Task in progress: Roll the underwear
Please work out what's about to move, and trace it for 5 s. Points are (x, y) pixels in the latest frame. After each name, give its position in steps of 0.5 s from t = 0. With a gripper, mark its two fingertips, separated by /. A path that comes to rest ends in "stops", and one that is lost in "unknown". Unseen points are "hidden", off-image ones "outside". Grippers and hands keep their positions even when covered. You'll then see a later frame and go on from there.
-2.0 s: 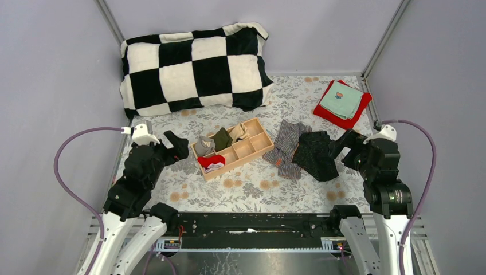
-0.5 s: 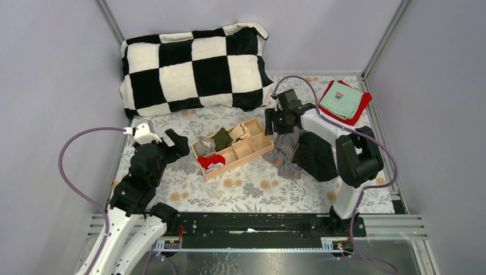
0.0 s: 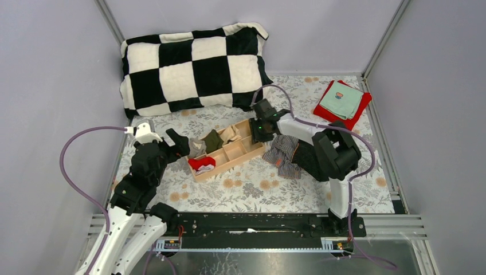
wooden divided organizer tray: (226, 149) (174, 153) (184, 153) (179, 148) (174, 144) stops
black pinstriped underwear: (316, 156) (316, 156) (316, 156) (316, 156) (316, 156) (316, 156) (316, 156) (317, 150) (320, 134) (323, 117) (328, 110)
robot's left gripper: (166, 144)/(186, 137) (165, 144)/(185, 137) (165, 144)/(185, 137) (164, 144)/(185, 137) (165, 144)/(185, 137) (165, 144)/(185, 136) (165, 144)/(185, 136) (166, 144)/(186, 136) (166, 143)/(186, 136) (208, 144)/(228, 142) (249, 145)/(268, 146)
robot's right gripper: (252, 143)/(259, 142) (202, 140)/(210, 140) (256, 124)/(272, 125) (246, 150)/(257, 148) (207, 145)/(217, 143) (209, 149)/(221, 144) (280, 133)/(299, 133) (294, 143)/(310, 144) (306, 144)/(307, 144) (327, 109)/(327, 109) (352, 79)/(352, 79)

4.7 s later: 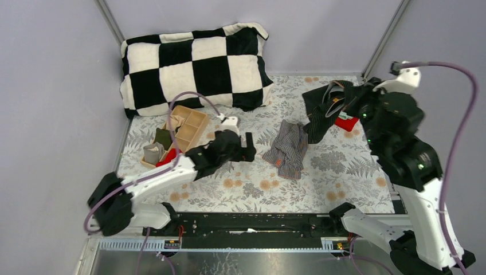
black pinstriped underwear: (325, 109) (331, 110) (348, 115) (331, 120) (270, 145) (250, 170) (262, 174) stops
gray striped underwear: (287, 149) (290, 149) (314, 153) (327, 157) stops
robot's left gripper: (235, 148)/(254, 149) (265, 146)/(283, 147) (317, 159)/(334, 164) (283, 153)/(300, 157) (213, 149)/(230, 148) (182, 149)/(203, 145) (218, 156)/(239, 161) (256, 169)/(275, 179) (267, 170)/(282, 182) (274, 170)/(283, 179) (275, 169)/(275, 169)
robot's right gripper: (347, 87)/(347, 87) (353, 81)/(353, 81) (366, 82)/(366, 82) (354, 82)/(354, 82) (263, 122)/(263, 122) (258, 144)/(259, 143) (278, 141)/(293, 143) (302, 142)/(317, 149) (302, 143)/(316, 151) (302, 145)/(316, 152) (302, 148)/(315, 155)

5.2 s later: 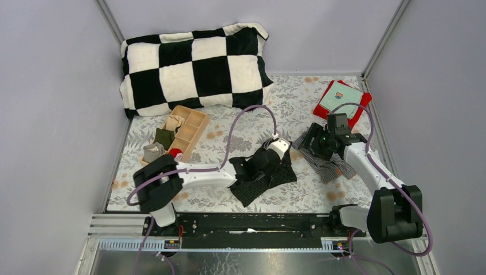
black pinstriped underwear: (263, 173) (263, 173) (264, 171) (266, 165) (261, 152) (252, 163) (253, 169) (258, 160) stops
robot's left gripper: (272, 165)/(272, 165) (270, 163)/(270, 163) (269, 163)/(269, 163) (257, 151)/(257, 151) (228, 136)/(228, 136) (199, 148)/(199, 148) (217, 143)/(217, 143) (219, 127)/(220, 127) (225, 124)/(239, 125) (202, 145)/(217, 142) (207, 157)/(219, 155)
robot's right gripper: (299, 147)/(313, 154) (288, 145)/(298, 151) (285, 141)/(289, 144) (287, 137)/(287, 137) (299, 121)/(299, 121) (298, 149)/(298, 149) (297, 151)/(297, 151) (294, 140)/(294, 140) (298, 138)/(298, 138) (285, 121)/(295, 124) (236, 125)/(245, 126)

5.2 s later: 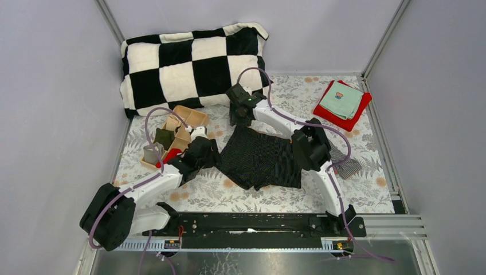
robot's left gripper: (207, 158)/(220, 156) (207, 161)/(220, 158) (211, 157)/(220, 155) (213, 160)/(222, 158) (218, 160)/(218, 160) (210, 147)/(210, 147) (234, 160)/(234, 160) (257, 170)/(257, 170) (270, 176)/(270, 176) (273, 181)/(273, 181) (276, 182)/(276, 182)
robot's right gripper: (232, 125)/(241, 125) (232, 132)/(239, 132) (235, 132)/(238, 132) (235, 132)/(236, 132) (235, 132)/(235, 132) (233, 126)/(233, 126) (251, 125)/(251, 125) (268, 133)/(268, 133) (278, 141)/(278, 141) (282, 141)/(282, 141) (284, 142)/(284, 142)

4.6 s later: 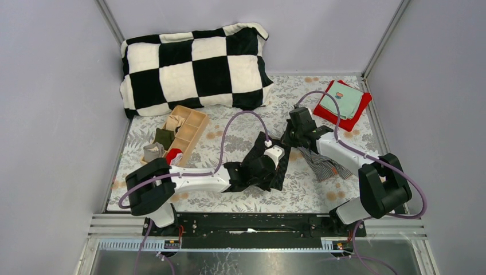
robot's left gripper: (274, 181)/(274, 181) (276, 182)/(276, 182) (271, 171)/(279, 175) (243, 169)/(252, 172) (238, 176)/(247, 178) (232, 178)/(242, 180) (236, 181)/(239, 182) (236, 181)/(238, 182) (221, 175)/(231, 175) (223, 161)/(237, 163) (249, 174)/(262, 180)
robot's right gripper: (282, 141)/(282, 141) (285, 143)/(285, 143) (292, 144)/(299, 145) (281, 147)/(283, 147) (282, 145)/(288, 146) (267, 138)/(269, 138) (261, 136)/(263, 137) (262, 131)/(264, 131) (271, 129)/(278, 130) (286, 148)/(299, 154) (283, 149)/(291, 154)

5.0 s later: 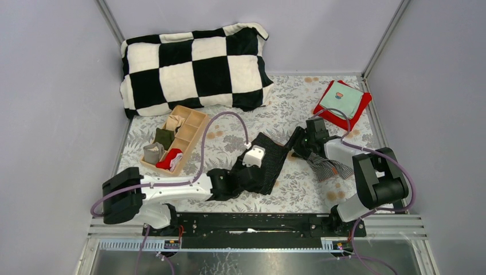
black pinstriped underwear: (260, 164) (259, 164) (257, 164) (257, 165) (259, 166) (260, 168) (278, 173) (274, 173) (263, 172) (253, 174) (248, 174)
robot's left gripper: (248, 174)/(260, 179) (259, 180)/(271, 187) (265, 184)/(277, 192) (267, 187)/(274, 192) (271, 189)/(271, 189) (269, 193)/(269, 193) (282, 196)/(282, 196) (271, 190)/(271, 190) (263, 189)/(263, 189) (252, 194)/(252, 194) (248, 192)/(248, 192)
robot's right gripper: (283, 149)/(292, 154) (284, 150)/(286, 152) (284, 150)/(286, 152) (284, 151)/(286, 151) (284, 151)/(286, 152) (291, 153)/(291, 153) (308, 158)/(308, 158) (297, 153)/(297, 153) (284, 146)/(284, 146) (272, 144)/(272, 144) (268, 143)/(268, 143)

